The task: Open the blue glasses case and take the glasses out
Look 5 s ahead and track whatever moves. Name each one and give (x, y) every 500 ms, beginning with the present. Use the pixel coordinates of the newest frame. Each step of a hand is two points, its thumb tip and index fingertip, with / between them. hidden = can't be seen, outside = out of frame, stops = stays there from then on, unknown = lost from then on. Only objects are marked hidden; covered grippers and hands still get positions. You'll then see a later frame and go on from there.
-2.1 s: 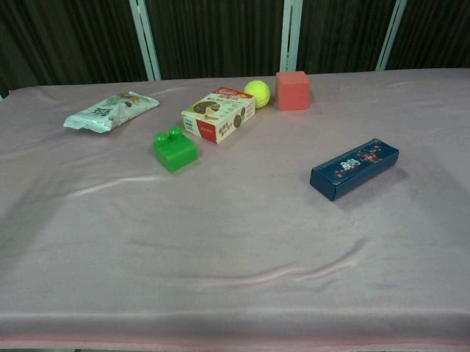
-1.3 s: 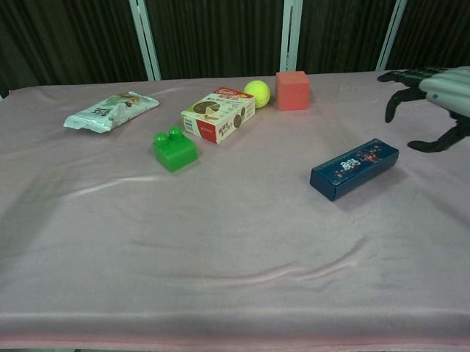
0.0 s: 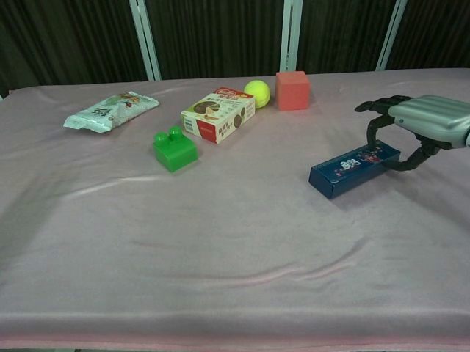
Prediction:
blue glasses case: (355, 169) (355, 169) (349, 164) (342, 164) (339, 166) (328, 173) (330, 191) (363, 203) (384, 197) (389, 191) (389, 191)
wire-frame glasses: hidden hidden hidden hidden hidden hidden (352, 189) (371, 189) (376, 179) (375, 174) (375, 174)
five-fingered robot hand: (382, 163)/(372, 149) (383, 155)/(375, 147) (354, 133)/(346, 126) (334, 133)/(312, 105) (348, 174)/(327, 164) (335, 196)/(314, 186) (394, 226)/(362, 212) (443, 216)/(411, 204) (434, 187)/(409, 180) (406, 158)/(386, 150) (389, 153)/(372, 144)

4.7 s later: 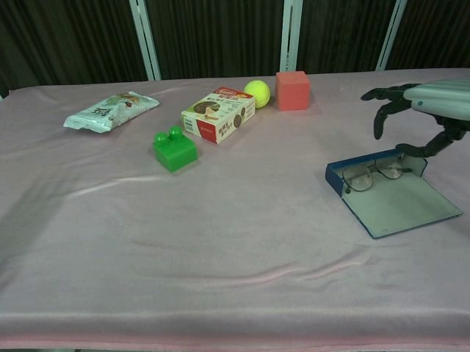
blue glasses case: (389, 191) (389, 191) (390, 192) (389, 191) (377, 177) (369, 161) (382, 151) (399, 143) stops
wire-frame glasses: (375, 174) (375, 174) (375, 174) (374, 174) (370, 167) (375, 177) (387, 201) stops
five-fingered robot hand: (397, 147)/(377, 138) (384, 157)/(369, 149) (375, 162)/(364, 155) (372, 162)/(362, 155) (367, 148)/(357, 138) (366, 131)/(357, 119) (384, 127)/(371, 104) (407, 134)/(384, 96) (395, 171)/(380, 157) (390, 197)/(380, 185) (386, 200)/(383, 194)

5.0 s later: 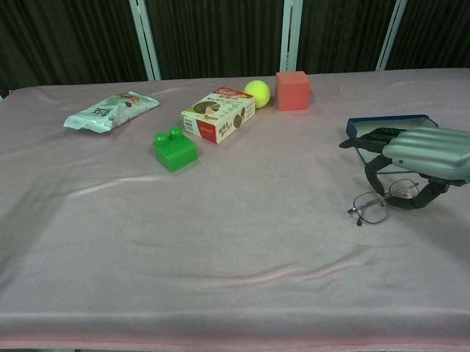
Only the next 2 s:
wire-frame glasses: (388, 202) (391, 203) (327, 180) (245, 188) (226, 193)
five-fingered robot hand: (386, 200)/(383, 194) (389, 198)/(389, 195) (326, 175)/(327, 171) (243, 184)/(240, 177) (235, 181)/(205, 148)

